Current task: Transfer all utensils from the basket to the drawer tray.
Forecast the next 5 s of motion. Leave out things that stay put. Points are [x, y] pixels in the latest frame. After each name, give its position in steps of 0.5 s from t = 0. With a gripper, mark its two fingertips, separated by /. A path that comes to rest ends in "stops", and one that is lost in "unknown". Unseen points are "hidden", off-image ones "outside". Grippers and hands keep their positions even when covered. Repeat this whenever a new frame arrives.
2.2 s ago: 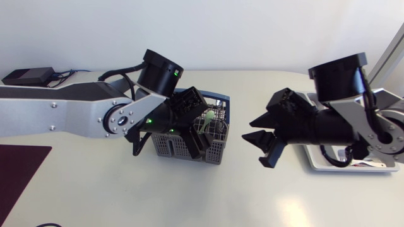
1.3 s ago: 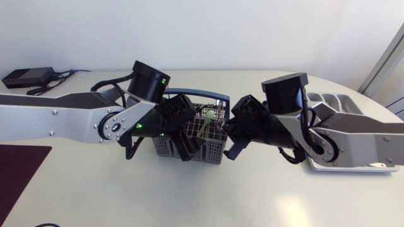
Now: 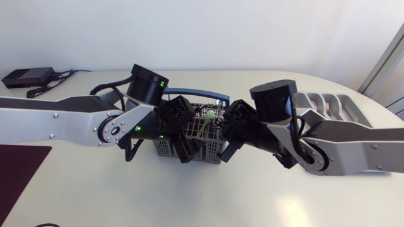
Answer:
small metal teaspoon: [217, 132] [218, 129] [219, 126] [223, 111] [233, 106] [235, 136] [228, 151] [229, 152] [232, 155] [237, 144] [243, 132]
robot's left gripper: [194, 119]/[207, 144] [194, 119]/[207, 145] [195, 118]/[208, 143] [195, 117]/[208, 143] [203, 110]/[217, 140] [220, 118]/[231, 147] [226, 131]/[233, 147] [227, 135]/[230, 143] [233, 137]/[233, 138] [227, 118]/[227, 118] [236, 96]/[236, 96]
robot's right gripper: [221, 127]/[224, 124] [225, 123]/[225, 122] [226, 114]/[226, 114] [231, 102]/[231, 102] [242, 99]/[242, 99] [245, 129]/[245, 129] [234, 143]/[234, 143] [234, 141]/[234, 141] [233, 141]/[233, 141] [237, 132]/[243, 121] [237, 128]/[246, 116]

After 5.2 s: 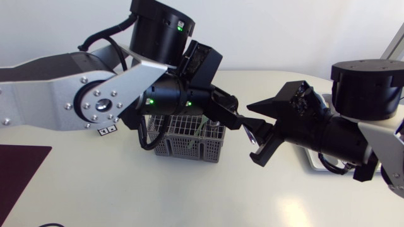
small metal teaspoon: [245, 128] [241, 128] [237, 127] [257, 131] [315, 142] [338, 150] [352, 158] [361, 163] stops
robot's left gripper: [236, 100]/[236, 100] [236, 98]/[236, 99] [234, 97]/[239, 100] [212, 52]/[240, 60] [195, 77]/[218, 91] [194, 96]/[214, 111] [193, 101]/[213, 116] [196, 108]/[215, 123] [203, 117]/[215, 124] [210, 117]/[218, 120] [216, 122]/[219, 123]
robot's right gripper: [237, 120]/[247, 108] [233, 118]/[238, 113] [235, 118]/[235, 118] [244, 131]/[244, 131] [303, 140]/[303, 140] [353, 155]/[353, 155] [361, 158]/[361, 156] [362, 160]/[364, 149] [343, 164]/[345, 150] [338, 165]/[340, 151] [336, 169]/[338, 155]

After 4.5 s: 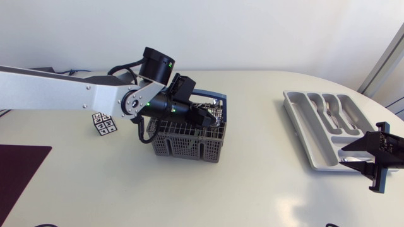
round-bowled metal spoon: [211, 131] [212, 129] [213, 127] [217, 109] [225, 111] [236, 127] [238, 132] [244, 136] [298, 139] [358, 148] [375, 153]
robot's left gripper: [210, 117]/[218, 120] [216, 122]/[219, 123] [221, 118]/[221, 118] [226, 98]/[226, 98] [232, 100]/[232, 100] [244, 119]/[244, 119] [246, 122]/[246, 122] [241, 113]/[253, 124] [208, 83]/[228, 93] [196, 95]/[216, 110] [194, 102]/[214, 118]
robot's right gripper: [338, 165]/[340, 151] [336, 169]/[338, 155] [333, 169]/[336, 155] [318, 164]/[320, 150] [278, 148]/[280, 133] [240, 146]/[241, 132] [234, 144]/[234, 141] [233, 146]/[233, 146] [290, 143]/[290, 143] [356, 153]/[356, 153] [374, 153]/[374, 153]

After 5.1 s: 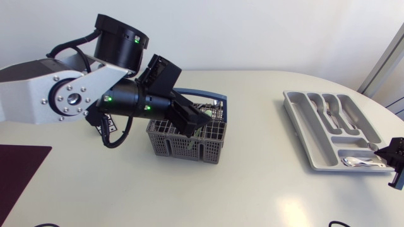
round-bowled metal spoon: [377, 154] [363, 161] stops
robot's left gripper: [193, 104]/[213, 120] [189, 104]/[209, 122] [190, 107]/[210, 125] [195, 109]/[214, 125] [198, 102]/[215, 116] [200, 101]/[217, 114] [193, 118]/[209, 133] [191, 120]/[207, 136] stops
robot's right gripper: [374, 156]/[374, 155] [367, 169]/[371, 159] [347, 155]/[354, 141] [293, 145]/[300, 131] [284, 147]/[291, 134] [284, 148]/[291, 135] [256, 113]/[262, 106] [226, 106]/[230, 104] [214, 109]/[218, 108] [208, 112]/[212, 112] [206, 118]/[207, 117]

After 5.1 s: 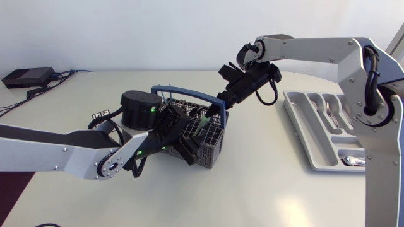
grey cutlery basket with blue handle: [187, 127] [192, 125] [200, 122] [207, 120] stops
green plastic spoon: [198, 131] [202, 129] [218, 115] [234, 102] [255, 92] [294, 91] [329, 107] [357, 130] [366, 154] [365, 158] [365, 162]
robot's left gripper: [192, 120]/[207, 137] [194, 121]/[209, 138] [196, 123]/[211, 141] [197, 124]/[211, 141] [197, 124]/[212, 142] [198, 125]/[213, 143] [199, 121]/[215, 141] [198, 121]/[214, 140] [199, 122]/[215, 142] [199, 121]/[215, 141] [188, 114]/[204, 132]
robot's right gripper: [206, 118]/[207, 118] [213, 116]/[213, 116] [229, 108]/[229, 108] [250, 89]/[250, 89] [272, 89]/[272, 89] [313, 86]/[313, 86] [328, 101]/[328, 101] [370, 129]/[370, 129] [379, 159]/[379, 159] [344, 157]/[345, 157] [339, 139]/[367, 132]

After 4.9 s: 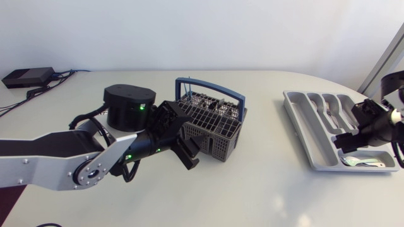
grey cutlery basket with blue handle: [207, 120] [207, 120] [207, 119] [204, 121] [198, 126] [196, 128] [196, 128] [196, 128] [197, 129] stops
robot's left gripper: [193, 117]/[209, 137] [166, 112]/[183, 127] [164, 121]/[175, 130] [169, 115]/[177, 121] [163, 108]/[172, 112] [168, 94]/[178, 101] [176, 128]/[183, 136] [155, 117]/[163, 122] [168, 118]/[176, 122] [157, 113]/[166, 120] [182, 122]/[194, 145]
robot's right gripper: [340, 149]/[366, 143] [285, 117]/[304, 110] [251, 110]/[253, 109] [239, 119]/[239, 119] [224, 149]/[224, 149] [239, 143]/[242, 140] [240, 143]/[244, 138] [228, 144]/[233, 139] [210, 155]/[215, 150] [224, 136]/[229, 127] [242, 152]/[247, 140]

